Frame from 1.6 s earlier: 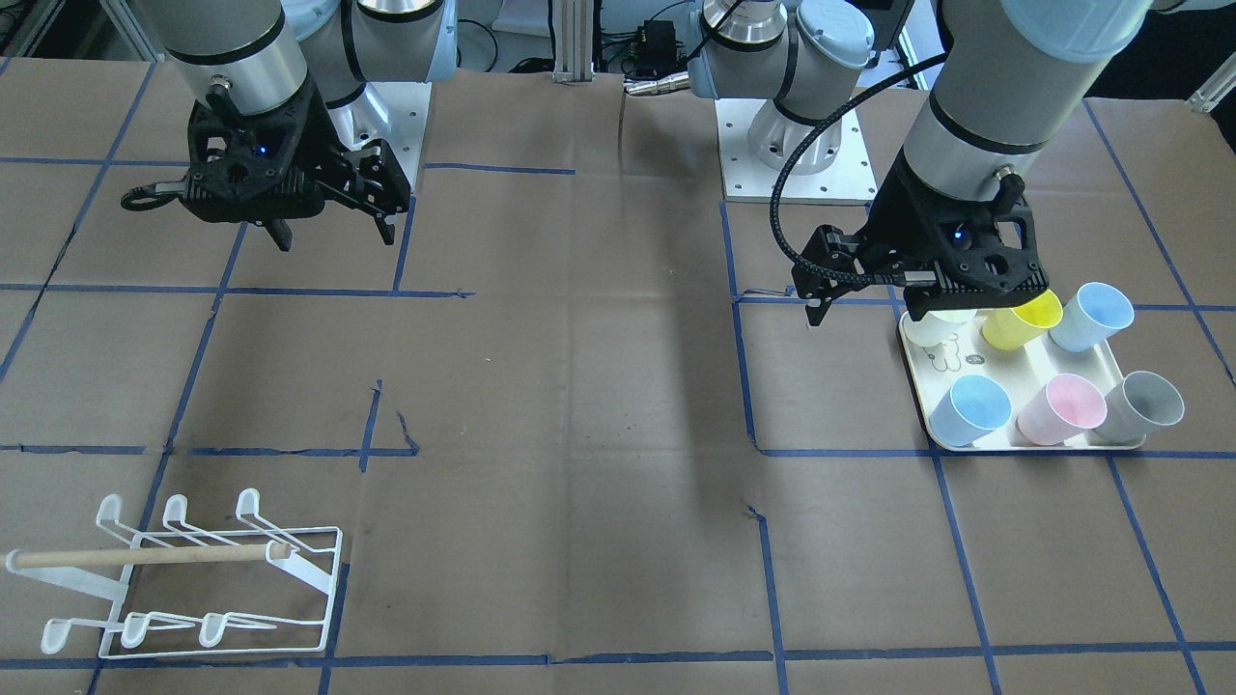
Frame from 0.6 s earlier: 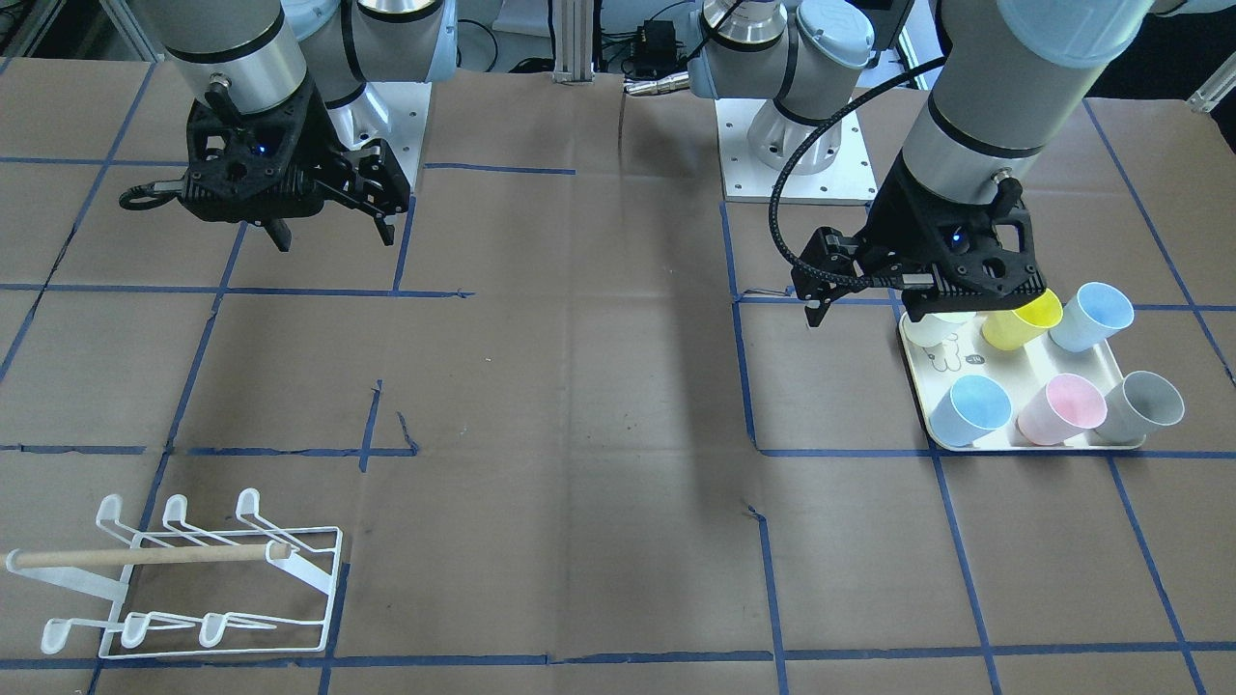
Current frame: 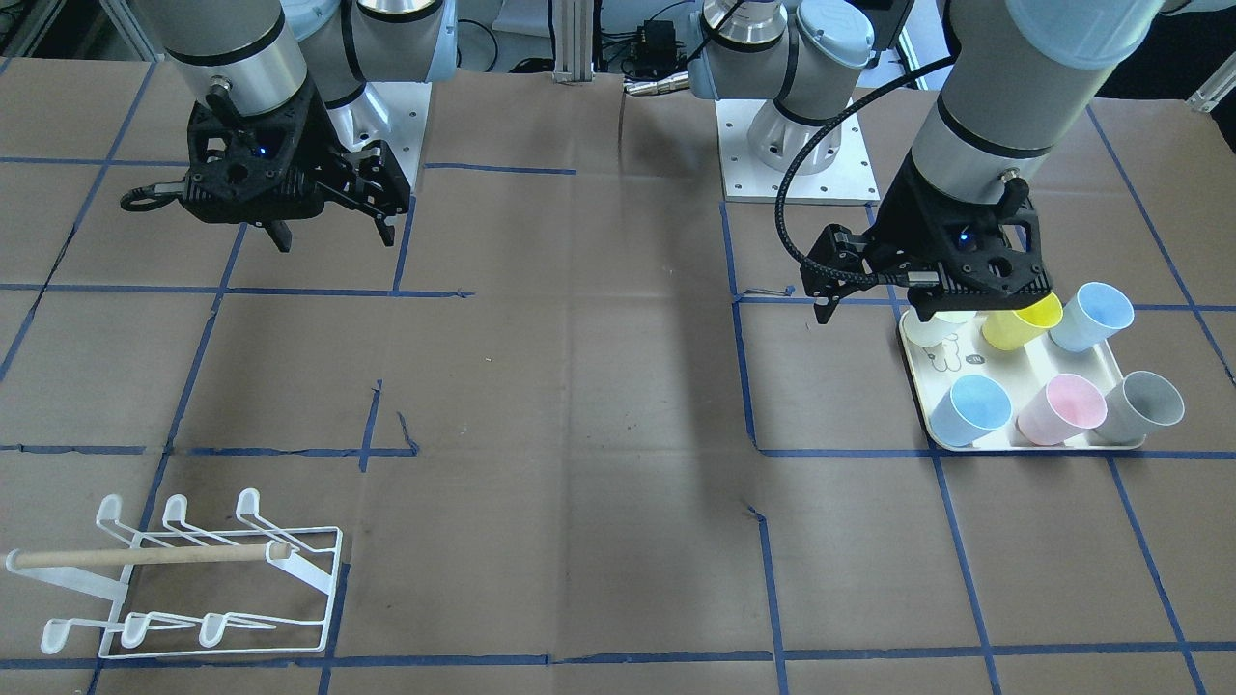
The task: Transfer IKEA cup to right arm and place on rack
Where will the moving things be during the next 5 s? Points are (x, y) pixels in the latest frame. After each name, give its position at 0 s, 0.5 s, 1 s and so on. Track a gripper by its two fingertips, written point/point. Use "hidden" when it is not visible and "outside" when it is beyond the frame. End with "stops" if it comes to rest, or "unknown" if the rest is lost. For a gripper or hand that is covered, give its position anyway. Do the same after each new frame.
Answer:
light blue cup: (970, 409) (970, 409) (970, 409) (970, 409) (970, 409) (971, 410) (973, 411) (982, 411) (1039, 413) (1008, 431) (924, 460)
robot's left gripper: (915, 314)/(824, 317) (979, 309)/(893, 310) (1044, 312)/(964, 312) (1037, 368)/(963, 367) (994, 395)/(927, 392) (976, 400)/(912, 397) (977, 403)/(924, 401) (973, 399)/(968, 399) (1017, 389)/(1015, 389) (1016, 416)/(1013, 416) (900, 431)/(898, 430)
robot's right gripper: (387, 239)/(294, 245) (388, 239)/(295, 245) (388, 239)/(295, 245) (388, 239)/(295, 245) (388, 239)/(295, 245) (390, 242)/(298, 248) (415, 296)/(326, 300) (473, 332)/(401, 343) (496, 298)/(451, 328) (481, 270)/(471, 310) (474, 256)/(478, 304)

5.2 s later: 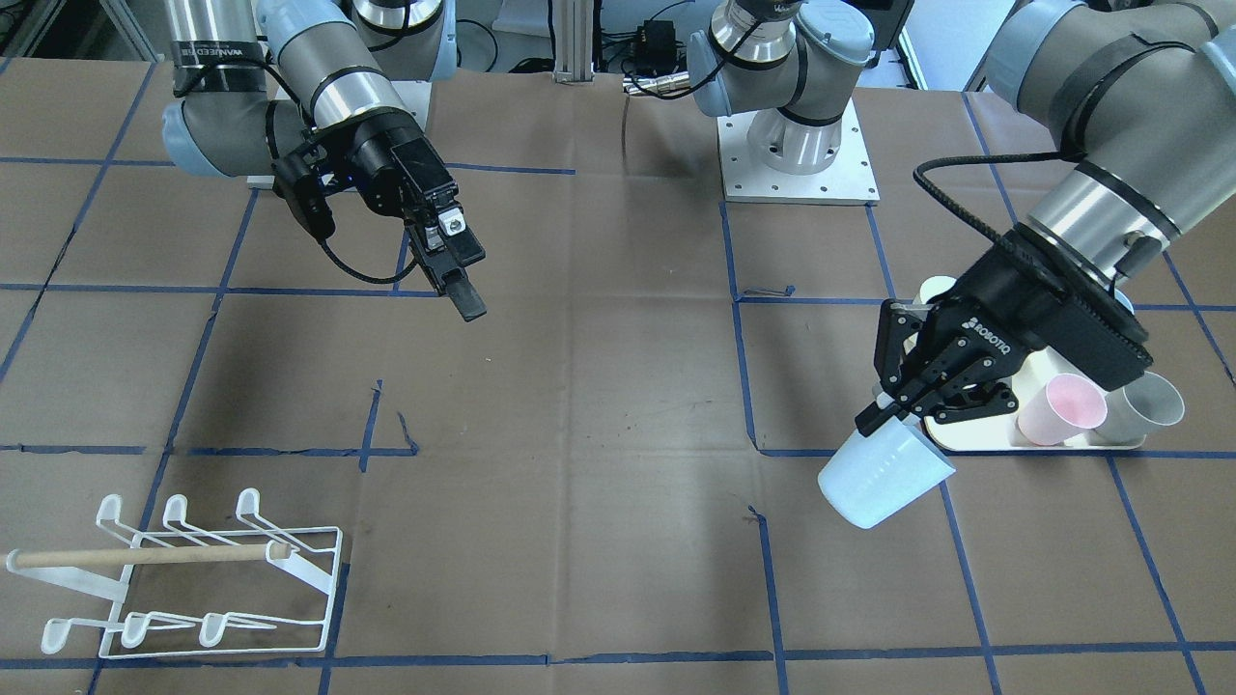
light blue cup: (884, 473) (790, 440) (693, 387) (623, 348) (615, 342) stops
robot's left gripper: (863, 433)/(861, 431) (757, 392)/(755, 390) (629, 329)/(627, 327) (612, 309)/(610, 307) (600, 303)/(599, 301) (596, 301)/(595, 299) (596, 301)/(595, 299) (596, 301)/(595, 299) (596, 301)/(595, 299) (601, 304)/(592, 292) (640, 323)/(582, 251)
robot's right gripper: (472, 264)/(477, 313) (472, 295)/(482, 332) (486, 303)/(507, 325) (524, 298)/(539, 316) (558, 311)/(567, 327) (570, 325)/(578, 339) (582, 337)/(588, 351) (594, 348)/(598, 361) stops

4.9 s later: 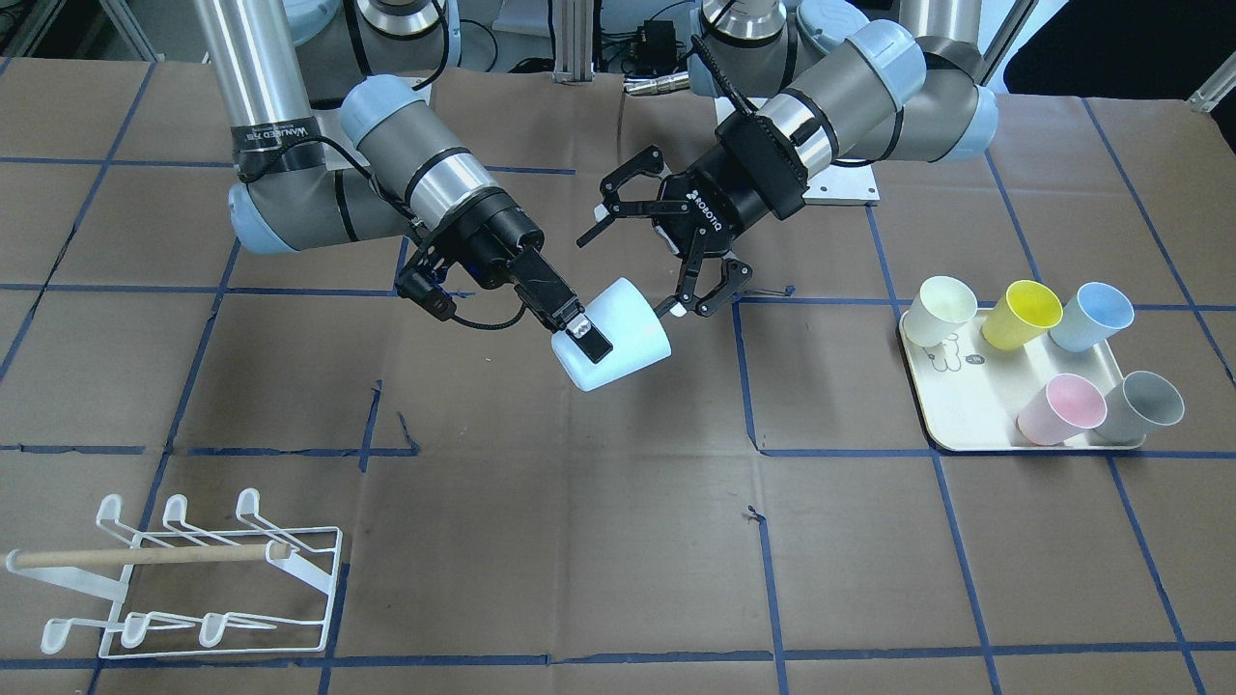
light blue cup: (610, 334) (577, 357) (473, 413) (370, 469) (274, 523) (237, 559) (199, 595) (186, 619) (205, 628) (224, 637) (230, 639)
robot's left gripper: (636, 322)/(581, 253) (711, 356)/(644, 288) (809, 403)/(736, 356) (873, 407)/(794, 391) (893, 327)/(805, 329) (898, 282)/(809, 287) (903, 247)/(817, 248) (986, 218)/(909, 218) (1020, 224)/(949, 223) (997, 264)/(931, 263) (963, 304)/(902, 305)
robot's right gripper: (602, 355)/(604, 364) (568, 374)/(574, 384) (470, 419)/(481, 434) (384, 471)/(365, 494) (274, 526)/(219, 542) (172, 589)/(90, 594) (189, 614)/(106, 616) (213, 633)/(136, 635) (225, 632)/(145, 634) (234, 623)/(131, 625) (217, 596)/(104, 603)

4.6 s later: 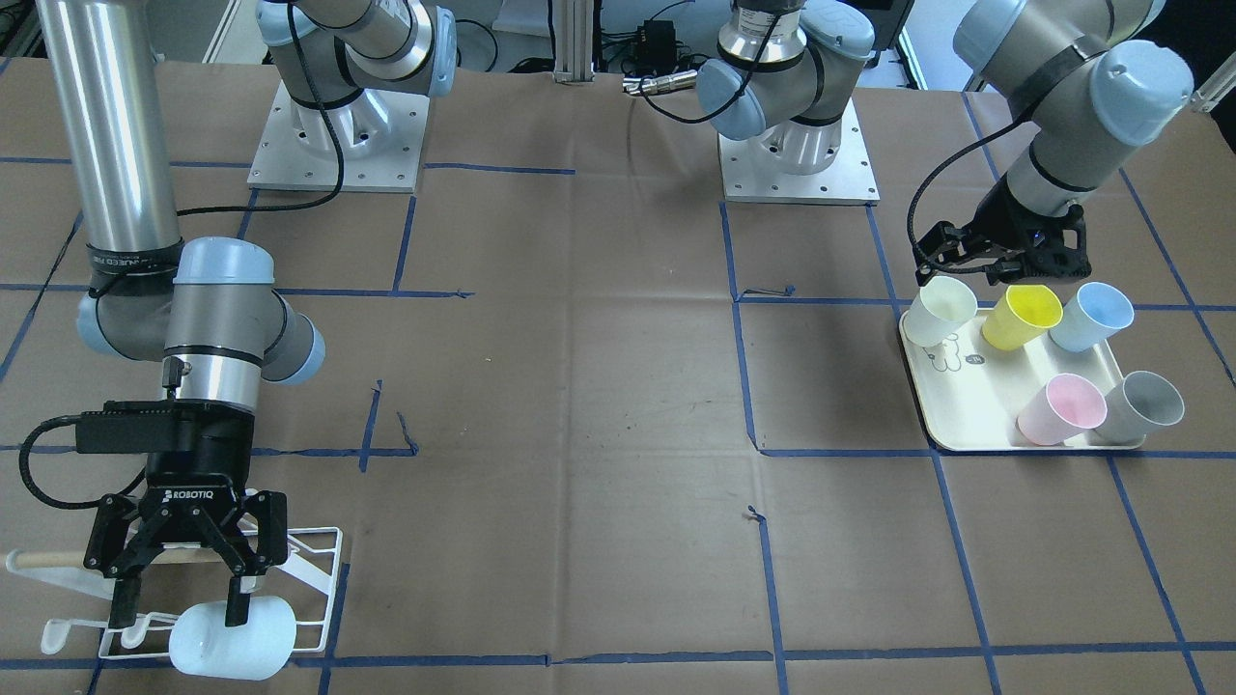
white cup: (939, 313) (939, 313) (939, 313) (939, 313) (973, 341) (1006, 369) (982, 400) (838, 433) (726, 421) (671, 409) (650, 396)
robot's left gripper: (986, 279)/(922, 280) (959, 306)/(899, 306) (949, 303)/(897, 303) (932, 305)/(929, 305) (989, 304)/(987, 304) (1054, 313)/(1052, 313) (957, 370)/(955, 369) (812, 385)/(810, 383) (690, 389)/(688, 387) (653, 360)/(651, 359) (638, 351)/(637, 349)
robot's right gripper: (231, 621)/(126, 624) (225, 577)/(112, 586) (301, 449)/(201, 477) (434, 345)/(376, 400) (456, 315)/(450, 361) (473, 308)/(486, 345) (467, 315)/(482, 350) (466, 321)/(481, 351) (463, 313)/(479, 344) (461, 288)/(477, 324) (464, 298)/(479, 330)

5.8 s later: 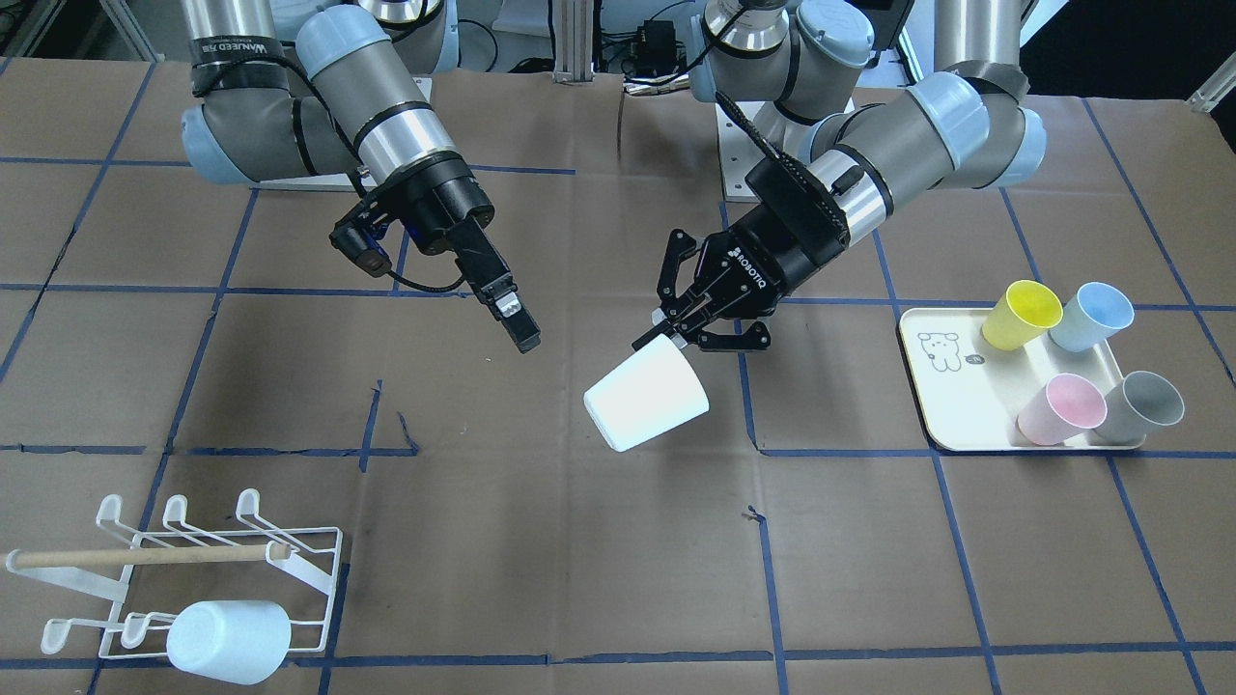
white cup: (645, 396) (645, 396) (645, 396) (645, 396) (645, 396) (645, 396) (640, 397) (631, 400) (587, 416) (422, 482) (267, 542)
robot's left gripper: (637, 354)/(635, 352) (636, 354)/(634, 352) (636, 354)/(634, 353) (635, 355)/(634, 353) (635, 354)/(634, 353) (635, 354)/(634, 352) (641, 360)/(630, 346) (705, 384)/(639, 307) (840, 415)/(761, 348) (923, 466)/(838, 426) (925, 448)/(834, 440)
robot's right gripper: (528, 339)/(531, 346) (576, 359)/(572, 365) (601, 381)/(594, 384) (624, 403)/(613, 404) (639, 417)/(625, 416) (643, 423)/(633, 423) (643, 423)/(633, 422) (643, 421)/(633, 421) (597, 447)/(591, 446) (443, 517)/(442, 520) (257, 573)/(230, 579)

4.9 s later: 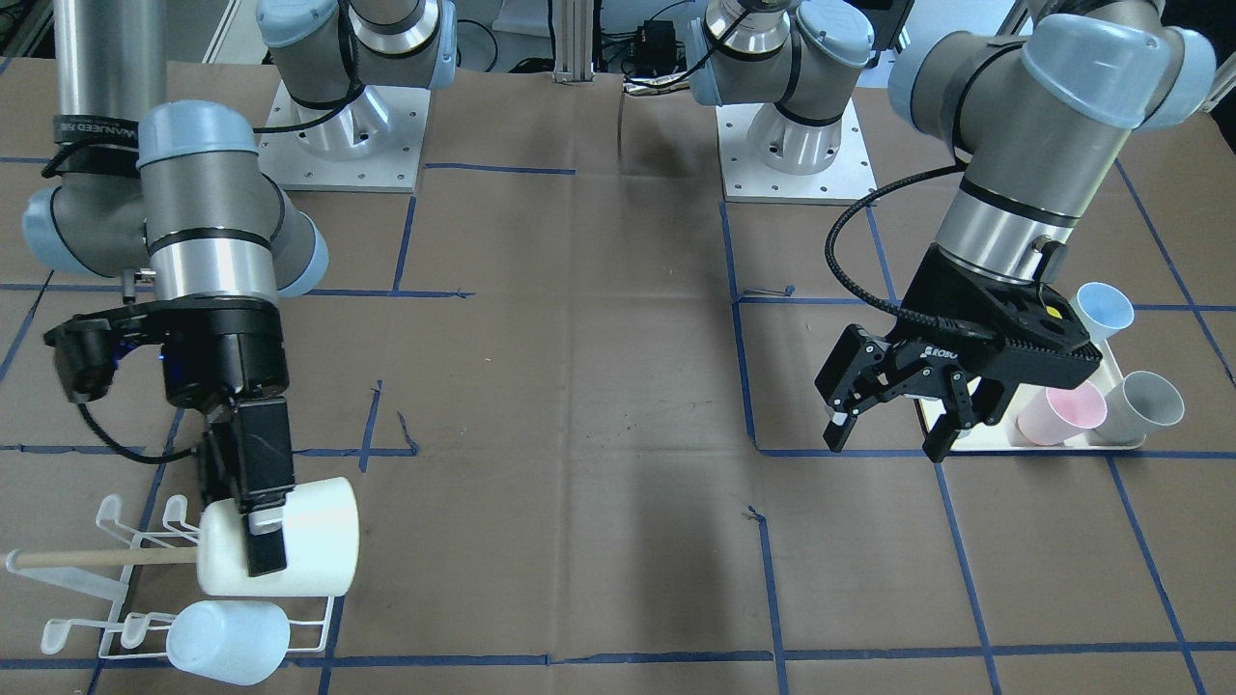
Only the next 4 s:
white cup: (278, 539) (188, 568) (97, 598) (8, 627) (17, 633) (44, 640) (75, 644) (75, 637) (75, 630)
robot's left gripper: (926, 460)/(836, 448) (912, 328)/(822, 328) (911, 290)/(822, 293) (900, 293)/(812, 299) (896, 295)/(807, 301) stops
robot's right gripper: (281, 567)/(259, 573) (100, 606)/(46, 608) outside outside outside (31, 663)/outside (52, 655)/outside (37, 663)/outside (82, 623)/outside

